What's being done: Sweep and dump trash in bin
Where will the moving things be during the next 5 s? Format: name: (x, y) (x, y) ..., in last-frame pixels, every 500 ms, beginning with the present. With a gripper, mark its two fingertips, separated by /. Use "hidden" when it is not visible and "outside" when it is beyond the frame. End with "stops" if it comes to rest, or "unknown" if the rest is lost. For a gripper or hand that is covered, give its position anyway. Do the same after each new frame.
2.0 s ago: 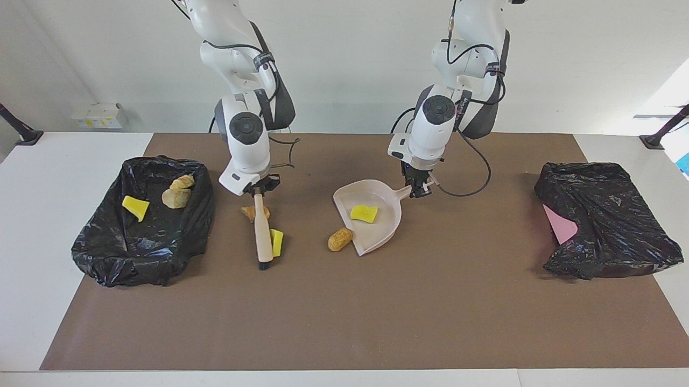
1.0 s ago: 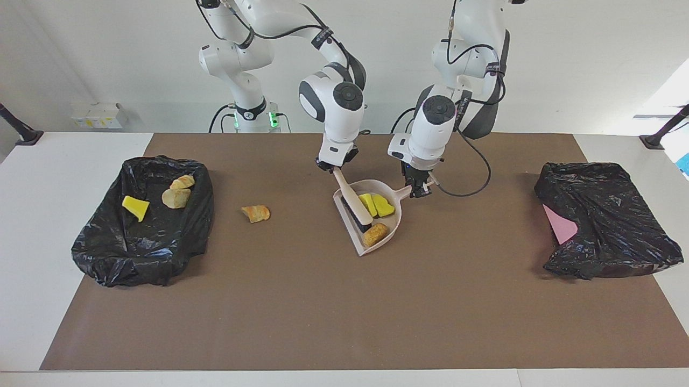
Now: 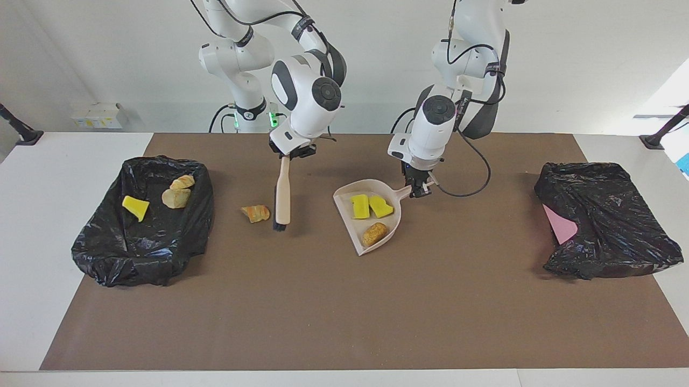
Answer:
beige hand brush: (282, 191) (249, 196) (240, 198) (274, 200) (310, 197) (333, 189) (350, 177) (354, 172) (350, 173) (345, 173) (345, 158)
pale pink dustpan: (370, 213) (368, 211) (364, 209) (362, 207) (362, 207) (362, 207) (362, 207) (362, 207) (374, 212) (385, 216) (404, 218)
yellow sponge wedge: (380, 206) (378, 206) (374, 204) (371, 203) (370, 202) (372, 203) (374, 204) (375, 205) (387, 210) (399, 214) (419, 218)
yellow sponge piece: (361, 206) (358, 204) (354, 201) (351, 199) (352, 199) (354, 198) (360, 195) (363, 192) (373, 198) (383, 201) (402, 204)
golden brown oval nugget: (375, 234) (369, 232) (363, 229) (360, 227) (360, 227) (360, 227) (361, 227) (361, 228) (373, 233) (385, 237) (406, 241)
tan bread scrap: (255, 213) (255, 213) (258, 213) (287, 206) (316, 199) (327, 193) (335, 190) (338, 190) (352, 194) (363, 197) (381, 199)
robot's left gripper: (407, 189)/(411, 197) (406, 191)/(410, 199) (400, 189)/(404, 197) (399, 188)/(402, 196) (399, 188)/(402, 196) (399, 188)/(403, 196) (399, 188)/(403, 196) (399, 188)/(403, 196) (413, 193)/(416, 201) (431, 198)/(435, 207) (457, 205)/(460, 214)
robot's right gripper: (278, 157)/(286, 159) (246, 164)/(254, 167) (248, 166)/(256, 168) (277, 173)/(284, 174) (307, 169)/(314, 168) (328, 158)/(335, 157) (345, 146)/(353, 144) (341, 143)/(349, 142) (339, 143)/(347, 142) (336, 139)/(343, 139) (340, 117)/(347, 117)

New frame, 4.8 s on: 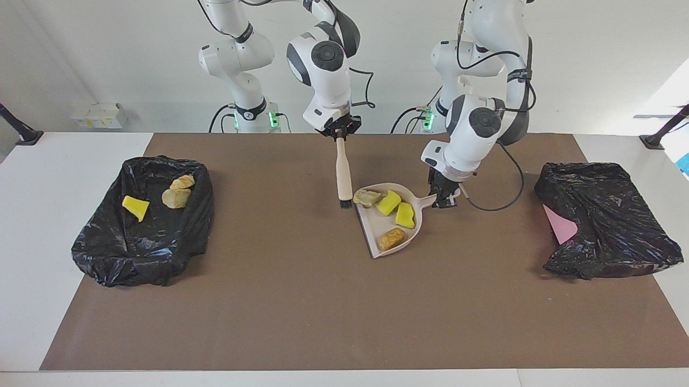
beige hand brush: (343, 171) (349, 139) (348, 137) (349, 148) (349, 152) stops
pale pink dustpan: (390, 217) (426, 220) (454, 219) (525, 209) (569, 195) (598, 190) (623, 190) (647, 190) (668, 191) (682, 190) (650, 193)
yellow sponge wedge: (405, 215) (440, 222) (468, 220) (540, 207) (585, 191) (614, 185) (633, 186) (639, 191) (635, 210) (634, 221) hidden
yellow sponge piece: (389, 202) (424, 207) (451, 204) (519, 194) (561, 180) (590, 175) (608, 177) (619, 181) (623, 194) (625, 202) hidden
golden brown oval nugget: (392, 239) (428, 245) (460, 245) (535, 233) (582, 218) (610, 212) (627, 212) (617, 211) (602, 208) (603, 207) hidden
tan bread scrap: (367, 198) (404, 200) (429, 197) (494, 189) (536, 178) (563, 174) (578, 176) (585, 181) (586, 183) (586, 183) hidden
robot's left gripper: (448, 203)/(451, 211) (472, 208)/(476, 217) (513, 200)/(518, 209) (566, 186)/(573, 194) (611, 167)/(619, 175) (646, 158)/(655, 166) outside outside outside outside outside
robot's right gripper: (335, 127)/(343, 126) (341, 111)/(348, 110) (341, 116)/(347, 115) (345, 123)/(351, 123) (346, 125)/(353, 125) (347, 132)/(358, 132) (340, 134)/(360, 134) (316, 159)/(343, 161) (266, 180)/(298, 185) (210, 149)/(247, 152) (197, 137)/(237, 140)

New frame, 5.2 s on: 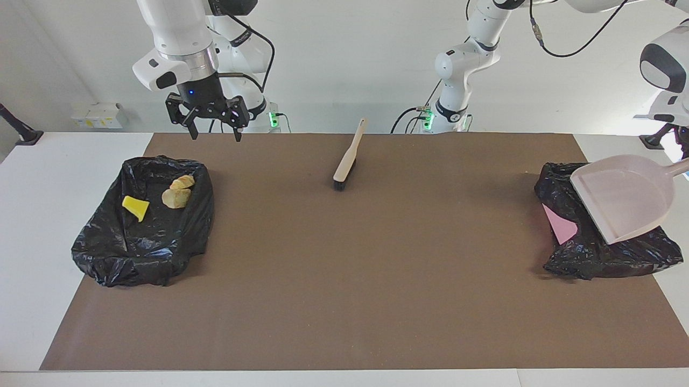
pale pink dustpan: (627, 196) (568, 199) (528, 201) (473, 207) (427, 218) (382, 232) (355, 242) (350, 244) stops
robot's left gripper: (683, 161)/outside (608, 164)/(617, 173) (532, 164)/(541, 172) (463, 163)/(473, 168) (410, 180)/(420, 184) (375, 193)/(385, 196) (353, 202)/(363, 205) (367, 207)/(395, 212) (435, 222)/(464, 222) (485, 216)/(517, 219) (509, 192)/(543, 194)
robot's right gripper: (196, 137)/(237, 139) (188, 126)/(228, 129) (182, 112)/(222, 116) (175, 112)/(215, 116) (169, 115)/(209, 116) stops

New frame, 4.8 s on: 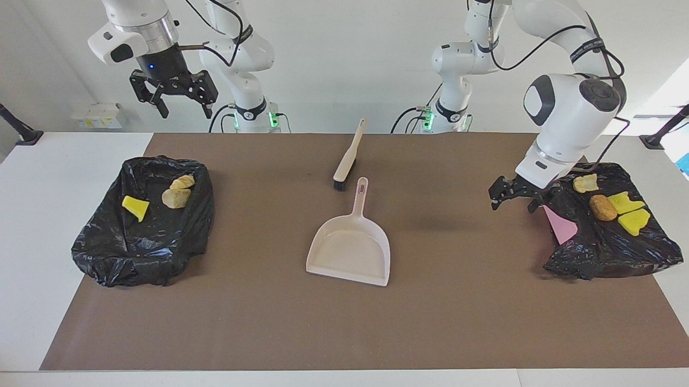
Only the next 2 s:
robot's left gripper: (502, 201)/(536, 203) (521, 182)/(557, 182) (525, 163)/(560, 163) (525, 160)/(561, 160) (527, 156)/(563, 157)

